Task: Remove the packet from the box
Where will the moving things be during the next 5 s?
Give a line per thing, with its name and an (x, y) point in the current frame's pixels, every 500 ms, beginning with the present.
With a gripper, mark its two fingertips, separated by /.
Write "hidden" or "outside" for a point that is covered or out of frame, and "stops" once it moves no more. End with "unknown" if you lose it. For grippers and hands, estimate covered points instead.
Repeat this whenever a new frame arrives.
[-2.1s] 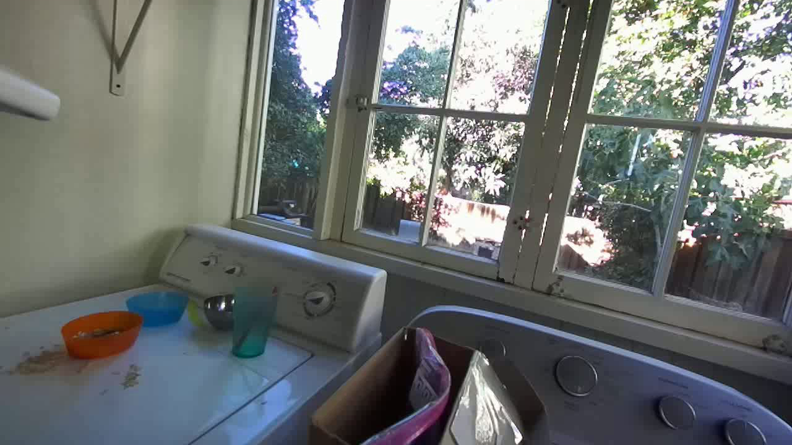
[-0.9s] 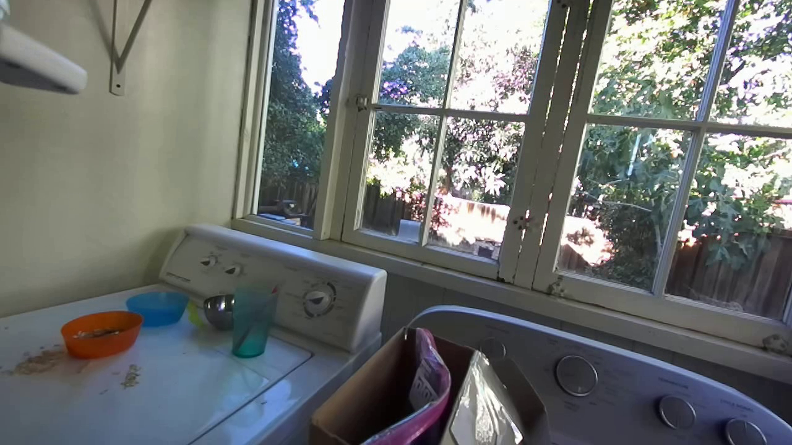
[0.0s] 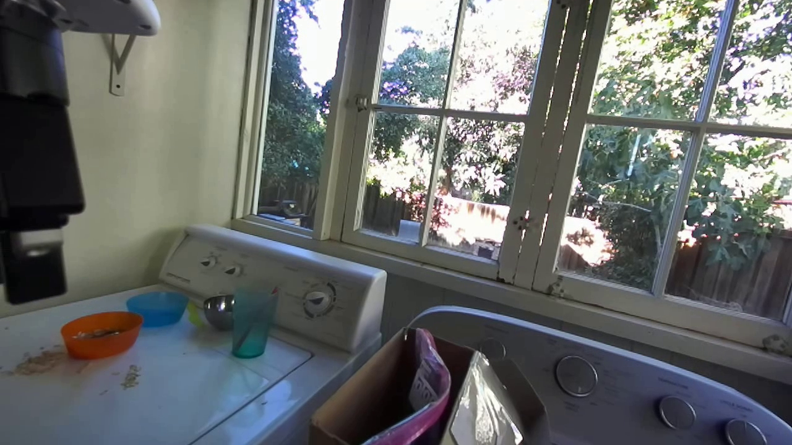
clear zip bag with pink seal: (413, 414) (413, 414) (413, 414) (413, 414) (413, 414) (413, 414) hidden hidden hidden (408, 429) (402, 433)
gripper: (37, 299)/outside (294, 308)/(195, 300) (415, 334)/(319, 308) (443, 356)/(349, 326) (452, 391)/(367, 342) (452, 422)/(378, 361) (442, 428)/(376, 364) (441, 431)/(381, 362) (439, 429)/(391, 372) (431, 425)/(393, 380) (415, 411)/(410, 406)

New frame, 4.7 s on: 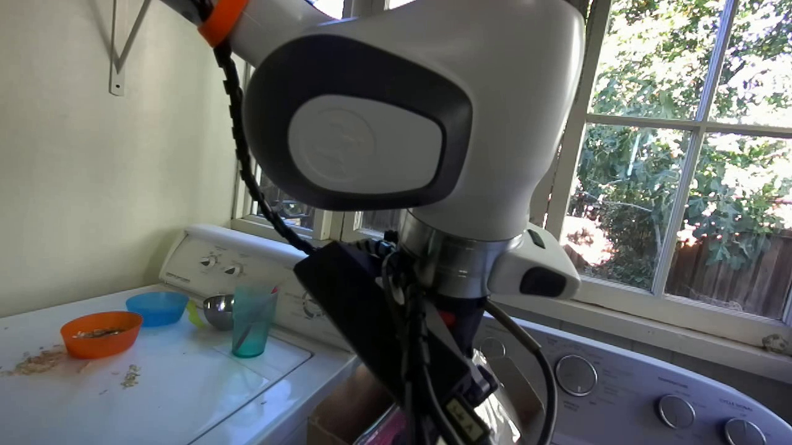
clear zip bag with pink seal: (403, 433) (401, 431) (398, 402) (397, 279) (358, 170) (315, 164) (310, 300) (297, 308) (369, 295) (354, 229) (298, 208)
open cardboard box: (424, 405) (425, 405) (426, 405) (427, 404) (428, 402) (424, 401) (405, 398) (402, 396) (443, 402) (436, 399) (418, 399)
gripper: (424, 418)/(401, 392) (416, 410)/(415, 408) (423, 341)/(421, 339) (429, 214)/(427, 213) (383, 65)/(381, 65) (361, 68)/(359, 68) (297, 220)/(295, 219) (302, 241)/(300, 240) (375, 191)/(373, 191) (367, 139)/(365, 139) (304, 128)/(302, 128)

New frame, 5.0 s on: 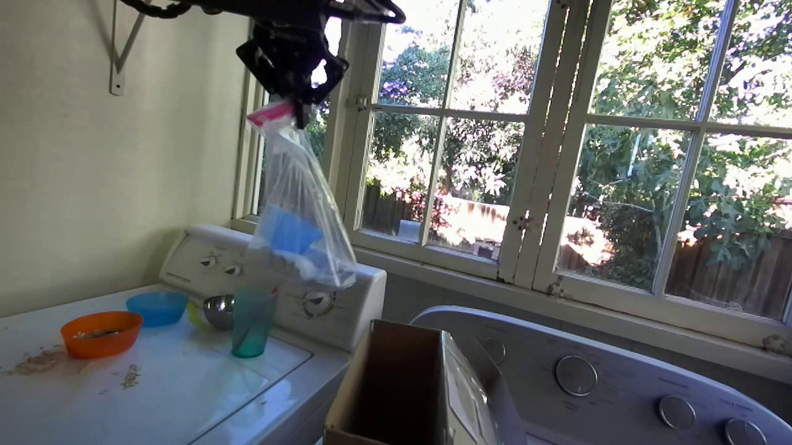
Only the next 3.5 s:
clear zip bag with pink seal: (298, 208) (209, 270) (161, 334) (159, 354) (142, 377) (137, 386) stops
gripper: (304, 128)/(302, 128) (225, 180)/(223, 179) (199, 230)/(197, 229) (182, 255)/(180, 254) (152, 296)/(150, 295) (130, 314)/(128, 313) (125, 343)/(106, 335) (167, 316)/(106, 293)

